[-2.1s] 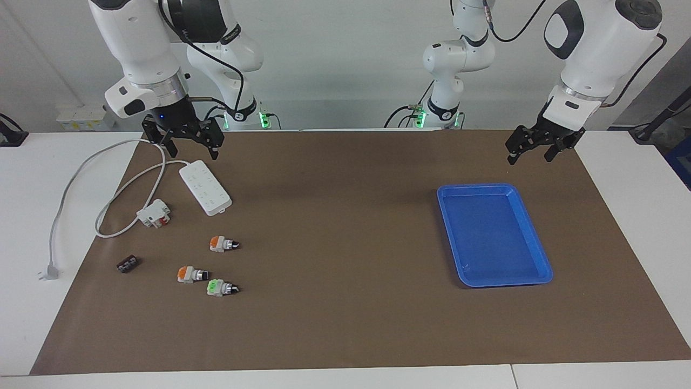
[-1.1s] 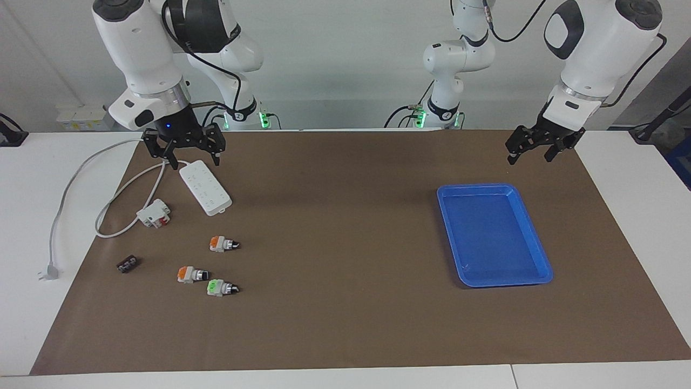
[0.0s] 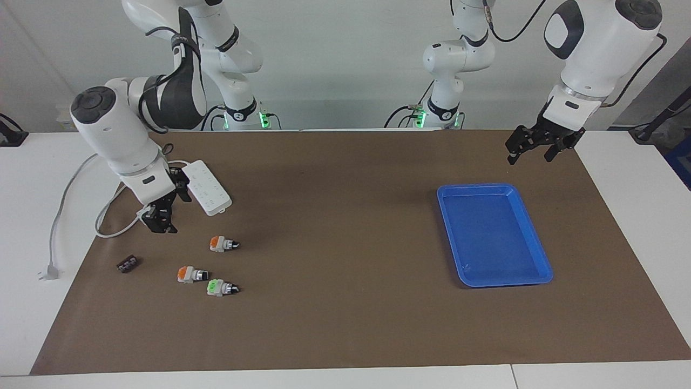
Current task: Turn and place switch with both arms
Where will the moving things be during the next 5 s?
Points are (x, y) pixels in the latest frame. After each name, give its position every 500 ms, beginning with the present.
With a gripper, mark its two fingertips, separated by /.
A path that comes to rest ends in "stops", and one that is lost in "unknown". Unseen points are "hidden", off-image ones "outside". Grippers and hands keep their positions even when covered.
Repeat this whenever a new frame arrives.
grey rotary switch with orange and green faces: (192, 274) (192, 274) (192, 274) (192, 274) (192, 274) (192, 274) (192, 274) (192, 274) (196, 271) (222, 255) (285, 229)
robot's right gripper: (174, 231)/(187, 203) (172, 255)/(182, 227) (175, 274)/(180, 247) (178, 289)/(183, 261) (184, 290)/(190, 263) (187, 289)/(193, 264) (187, 288)/(193, 264) (187, 286)/(192, 269) (187, 284)/(192, 270) (216, 265)/(219, 251) (285, 240)/(285, 226)

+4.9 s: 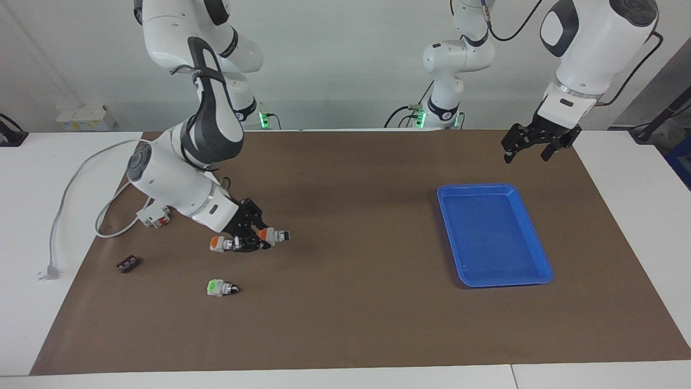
grey rotary switch with orange and green faces: (273, 236) (312, 214) (346, 199) (366, 188) (365, 184) (364, 185) (363, 185) (362, 186) stops
robot's left gripper: (509, 160)/(544, 158) (496, 159)/(531, 157) (463, 164)/(495, 163) (432, 167)/(451, 168) (400, 166)/(407, 166) (387, 179)/(389, 179) (382, 182)/(386, 181) (373, 181)/(377, 181) (373, 182)/(374, 182) stops
robot's right gripper: (267, 248)/(268, 234) (308, 225)/(308, 212) (341, 212)/(340, 199) (363, 199)/(363, 186) (362, 197)/(363, 184) (361, 197)/(361, 184) (361, 197)/(361, 184) (360, 198)/(360, 185) (357, 200)/(358, 187) stops

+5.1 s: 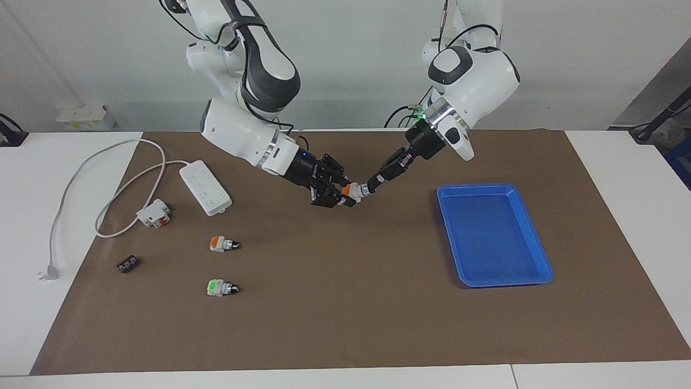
grey rotary switch with orange and green faces: (357, 190) (355, 191) (356, 191) (357, 191) (359, 194) (363, 199) (372, 207) (409, 214) (462, 219) (500, 218) (495, 213)
robot's left gripper: (371, 187)/(371, 186) (371, 189)/(370, 187) (372, 189)/(370, 187) (373, 189)/(371, 187) (374, 190)/(372, 187) (375, 191)/(373, 188) (386, 197)/(384, 195) (410, 207)/(409, 205) (472, 218)/(471, 216) (511, 208)/(512, 206) (509, 200)/(517, 196)
robot's right gripper: (354, 204)/(355, 191) (352, 205)/(354, 192) (353, 204)/(355, 192) (354, 204)/(356, 191) (354, 204)/(356, 191) (354, 205)/(355, 189) (349, 206)/(352, 179) (336, 209)/(340, 182) (288, 219)/(295, 194) (251, 223)/(270, 196) (234, 217)/(263, 193)

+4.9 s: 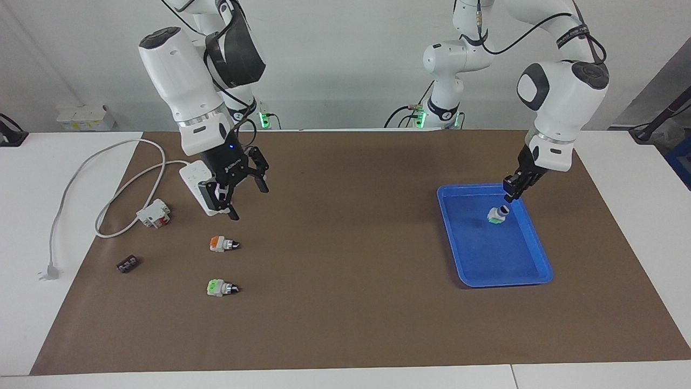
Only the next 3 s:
grey rotary switch with orange and green faces: (498, 214) (482, 205) stops
robot's left gripper: (509, 200)/(515, 197) (508, 189)/(535, 179) (504, 154)/(539, 147) (507, 146)/(544, 141) stops
robot's right gripper: (237, 218)/(264, 193) (201, 212)/(242, 194) (156, 195)/(200, 189) (177, 155)/(212, 158) (170, 146)/(207, 150) (174, 151)/(210, 156) (176, 151)/(213, 156)

